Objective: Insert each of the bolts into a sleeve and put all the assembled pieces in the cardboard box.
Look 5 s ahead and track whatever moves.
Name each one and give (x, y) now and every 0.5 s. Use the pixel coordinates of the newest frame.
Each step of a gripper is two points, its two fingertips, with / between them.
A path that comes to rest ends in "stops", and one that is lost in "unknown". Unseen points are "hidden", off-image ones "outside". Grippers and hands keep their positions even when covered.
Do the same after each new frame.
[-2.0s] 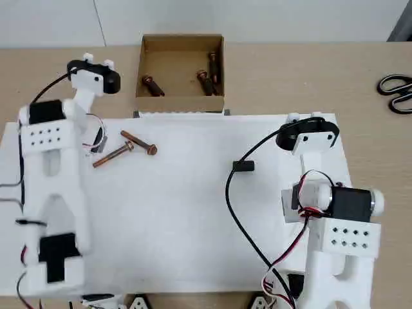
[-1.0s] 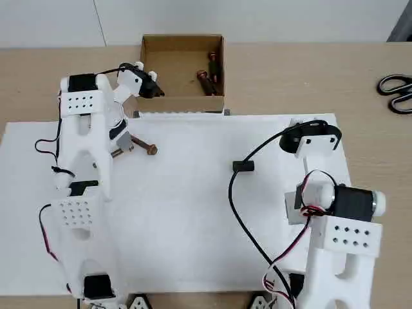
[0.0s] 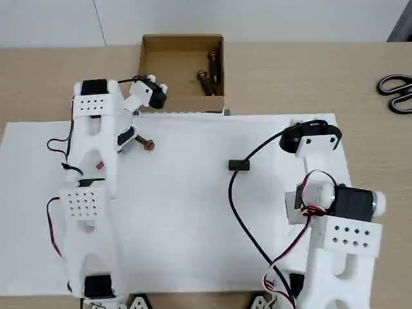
copper flange bolt: (115, 154) hidden (88, 150) (89, 161) (92, 179) (128, 185) (157, 185) (165, 182) (174, 192) stops
black cylindrical sleeve: hidden hidden (289, 194) (266, 193) (228, 192) (203, 205) (190, 214) stops
left gripper: (117, 146)/(124, 153) (95, 132)/(103, 136) (82, 139)/(92, 140) (78, 156)/(89, 154) (75, 171)/(86, 166) (111, 176)/(124, 170) (141, 174)/(156, 169) (149, 170)/(164, 165) (160, 178)/(174, 174) (156, 176)/(170, 172) (156, 177)/(171, 173)
right gripper: (293, 198)/(306, 197) (292, 193)/(305, 193) (286, 194)/(299, 191) (259, 196)/(273, 190) (221, 197)/(235, 188) (198, 210)/(211, 200) (185, 220)/(198, 209) stops

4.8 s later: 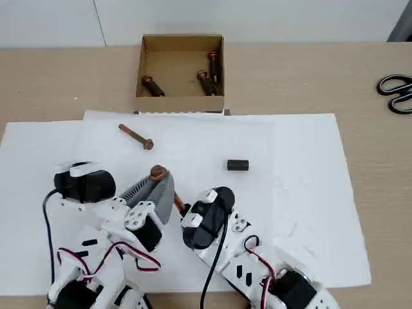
copper flange bolt: (169, 189) (176, 192) (184, 201) (192, 209) (198, 208) (214, 193) (220, 165) (216, 116) hidden hidden hidden
black cylindrical sleeve: (190, 214) (190, 214) hidden hidden hidden (214, 194) (220, 168) (217, 120) hidden hidden hidden
left gripper: (153, 176)/(168, 171) (161, 178)/(176, 175) (167, 188)/(182, 188) (173, 198)/(188, 200) (164, 195)/(180, 201) (132, 184)/(142, 187) (118, 184)/(125, 185) (121, 187)/(128, 189) stops
right gripper: (185, 220)/(198, 209) (185, 220)/(198, 209) (187, 219)/(199, 208) (189, 218)/(201, 207) (191, 213)/(204, 202) (205, 195)/(220, 187) (211, 168)/(227, 162) (207, 123)/(222, 116) (194, 83)/(205, 77) (174, 82)/(193, 71) (171, 90)/(193, 76)

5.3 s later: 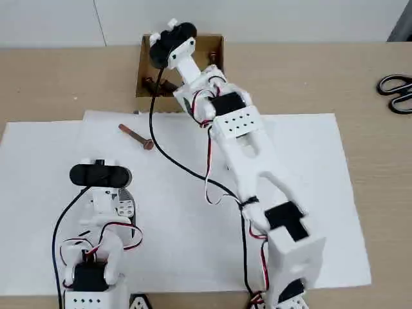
left gripper: (118, 187)/(126, 189) (101, 187)/(109, 187) (101, 187)/(108, 187) (101, 187)/(108, 187) (101, 187)/(108, 187) (101, 187)/(108, 187) (101, 187)/(108, 187) (104, 182)/(111, 182) (87, 149)/(94, 150) (99, 131)/(108, 132) (103, 126)/(113, 134)
right gripper: (174, 93)/(194, 80) (210, 119)/(226, 104) (234, 154)/(241, 136) (237, 168)/(239, 150) (236, 170)/(237, 158) (236, 163)/(238, 152) (237, 154)/(240, 144) (270, 150)/(280, 142) (296, 184)/(308, 180) (301, 202)/(313, 200) (299, 207)/(312, 204)

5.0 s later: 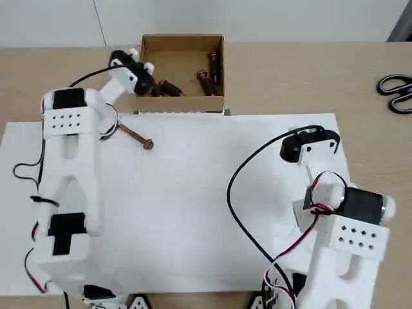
copper flange bolt: (137, 137) (137, 137) (137, 137) (138, 136) (140, 135) (142, 133) (144, 131) (145, 134) hidden hidden hidden
left gripper: (103, 126)/(113, 134) (115, 126)/(120, 138) (127, 127)/(127, 141) (136, 127)/(134, 143) (141, 128)/(140, 140) (146, 129)/(145, 138) (150, 127)/(148, 136) (154, 128)/(152, 136) (150, 108)/(151, 116) (134, 109)/(139, 116) (117, 123)/(126, 128)
right gripper: (299, 207)/(312, 204) (299, 208)/(311, 205) (298, 209)/(310, 206) (297, 210)/(310, 207) (297, 210)/(310, 207) (297, 210)/(310, 207) (297, 210)/(310, 207) (298, 209)/(310, 206) (300, 204)/(312, 201) (300, 204)/(312, 200) (292, 189)/(306, 186)

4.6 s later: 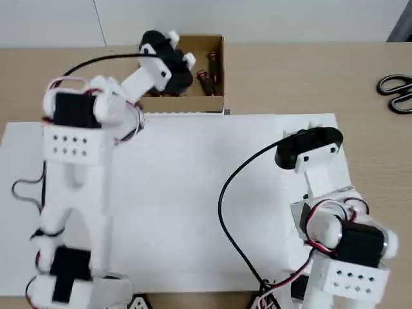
copper flange bolt: hidden hidden hidden (119, 166) (125, 163) (152, 166) (171, 174) (178, 180) (186, 191) (194, 204) (199, 207)
black cylindrical sleeve: hidden hidden (288, 174) (267, 181) hidden (212, 200) (209, 202) (206, 206) (204, 208) stops
left gripper: (130, 111)/(136, 117) (114, 126)/(123, 131) (108, 146)/(121, 149) (112, 160)/(126, 158) (111, 157)/(125, 151) (134, 159)/(148, 152) (154, 164)/(169, 159) (161, 169)/(176, 164) (170, 180)/(184, 177) (179, 196)/(193, 193) (183, 199)/(196, 198)
right gripper: (299, 204)/(312, 200) (291, 185)/(305, 182) (279, 176)/(295, 173) (259, 182)/(274, 178) (226, 198)/(241, 190) (207, 207)/(221, 196) (203, 208)/(216, 197) (200, 212)/(213, 201) (198, 214)/(210, 203) stops

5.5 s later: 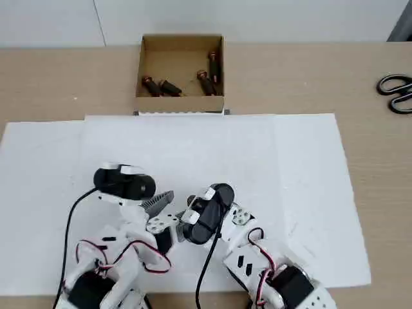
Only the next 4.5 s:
copper flange bolt: (202, 210) (213, 200) hidden hidden (262, 166) (263, 151) hidden hidden hidden (192, 64)
black cylindrical sleeve: (203, 210) (214, 200) hidden hidden (261, 167) (256, 131) (234, 86) (206, 51) hidden (203, 66)
left gripper: (173, 192)/(192, 208) (140, 178)/(147, 179) (112, 186)/(119, 187) (114, 189)/(121, 190) stops
right gripper: (197, 214)/(210, 203) (207, 205)/(220, 194) (232, 188)/(248, 182) (248, 175)/(264, 170) (250, 163)/(266, 159) (245, 129)/(260, 124) (226, 85)/(240, 80) (199, 53)/(212, 47) (183, 47)/(208, 34) (189, 27)/(219, 15)

